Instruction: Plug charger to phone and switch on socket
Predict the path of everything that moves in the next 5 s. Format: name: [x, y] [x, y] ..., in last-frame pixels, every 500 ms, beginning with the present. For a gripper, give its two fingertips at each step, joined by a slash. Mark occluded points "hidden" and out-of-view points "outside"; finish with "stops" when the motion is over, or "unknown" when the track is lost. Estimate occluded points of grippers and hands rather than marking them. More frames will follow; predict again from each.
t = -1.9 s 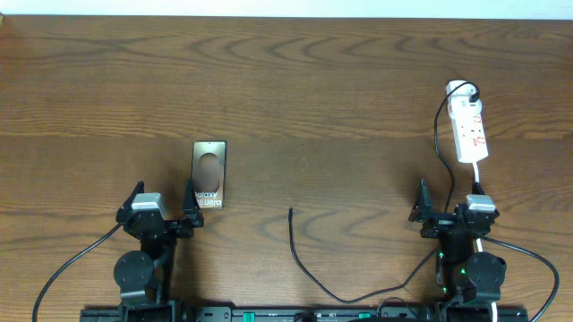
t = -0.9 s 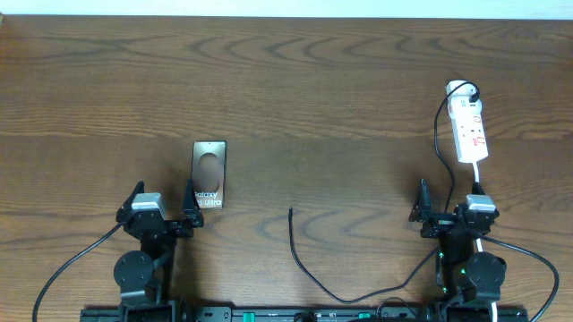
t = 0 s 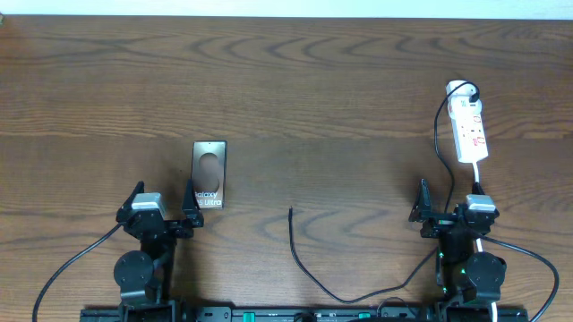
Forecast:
robot's left gripper: [146, 184]/[191, 182] [146, 184]/[191, 182] [146, 184]/[191, 182] [145, 184]/[190, 182] [135, 176]/[182, 173] [124, 131]/[174, 127] [141, 146]/[186, 139] [147, 151]/[191, 143] [172, 174]/[214, 170] [180, 168]/[221, 168] [182, 172]/[222, 172]

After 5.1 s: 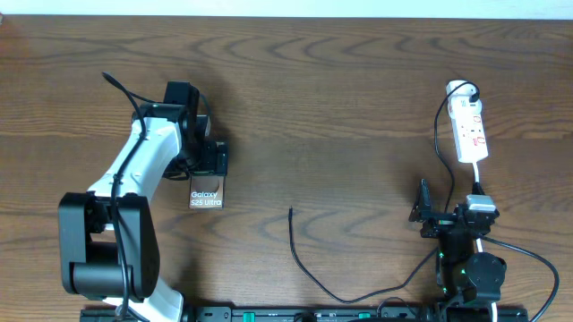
robot's left gripper: [182, 171]/[223, 171] [193, 168]/[232, 170] [191, 179]/[230, 180] [189, 173]/[228, 172] [190, 177]/[228, 176] stops

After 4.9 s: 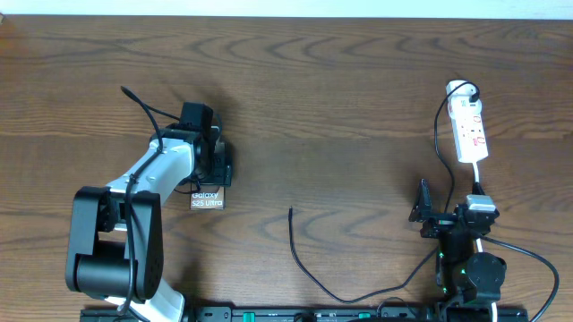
Galaxy smartphone: [209, 175] [207, 173] [205, 170] [209, 170] [239, 155] [275, 125] [281, 114] [286, 104] [288, 99] stops
robot's left gripper: [194, 177]/[225, 179] [194, 178]/[225, 179] [192, 182]/[223, 184] [188, 171]/[221, 173] [232, 166]/[259, 162] [278, 122]/[286, 98] [287, 112]/[287, 77] stops

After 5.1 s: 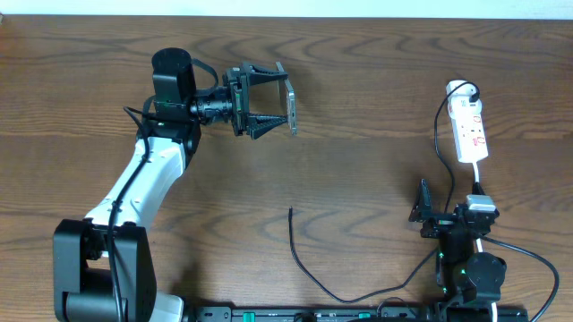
Galaxy smartphone: [288, 98] [287, 97] [286, 96] [271, 116] [267, 122] [266, 122] [258, 123] [268, 130] [292, 139] [311, 147] [319, 141]
robot's left gripper: [287, 114]/[286, 77] [287, 114]/[286, 77] [284, 107]/[286, 78] [261, 134]/[273, 107] [259, 134]/[271, 107] [259, 134]/[271, 107] [253, 133]/[265, 106] [258, 142]/[270, 113] [283, 153]/[297, 124] [296, 155]/[308, 124] [295, 156]/[310, 120]
robot's right gripper: [423, 181]/[472, 184] [423, 181]/[472, 184] [423, 181]/[472, 184] [423, 181]/[472, 184] [430, 174]/[478, 178] [399, 144]/[433, 131] [363, 114]/[371, 134] [302, 143]/[316, 145] [292, 153]/[308, 150] [297, 151]/[304, 149] [304, 148]/[304, 148]

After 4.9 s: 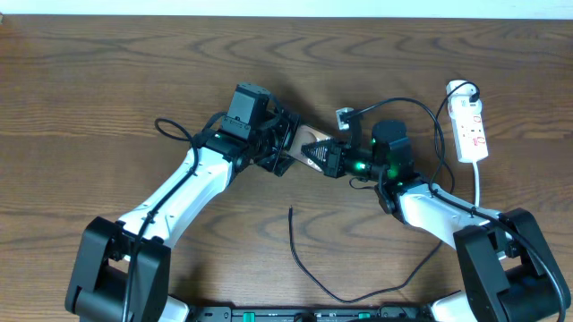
Galaxy smartphone: [316, 150] [329, 104] [323, 79] [304, 91] [294, 95] [284, 93] [267, 85] [251, 77] [175, 77] [151, 85] [151, 88]
robot's left gripper: [294, 156]/[308, 121] [294, 120]/[305, 86] [255, 69]/[258, 42] [269, 80]/[281, 58] [284, 81]/[298, 61] [284, 81]/[293, 63] [287, 73]/[288, 72] [267, 66]/[268, 65] [163, 60]/[163, 59] [150, 69]/[150, 68] [152, 71]/[152, 70]
robot's right gripper: [303, 148]/[303, 148] [336, 110]/[336, 110] [328, 89]/[328, 89] [305, 99]/[304, 99] [302, 97]/[301, 98] [291, 101]/[291, 102] [292, 100]/[292, 100] [302, 84]/[285, 112] [311, 88]/[306, 109] [280, 154]/[310, 170] [270, 203]/[299, 200]

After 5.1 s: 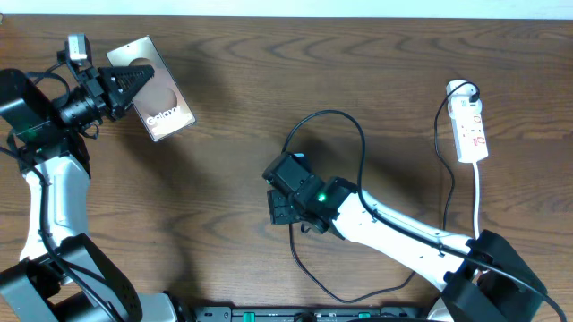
black charger cable: [396, 224] [396, 224] [396, 224] [396, 224] [396, 223] [397, 223] [397, 223] [397, 223] [397, 223] [397, 223] [382, 210]
robot's right gripper: [272, 206]/[294, 204] [284, 210]/[306, 216] [283, 221]/[304, 227] [285, 218]/[303, 222] [296, 218]/[296, 218] [286, 216]/[302, 219] [289, 214]/[300, 216] [291, 213]/[300, 215] [292, 212]/[300, 214] [297, 212]/[297, 212] [247, 189]/[247, 189]

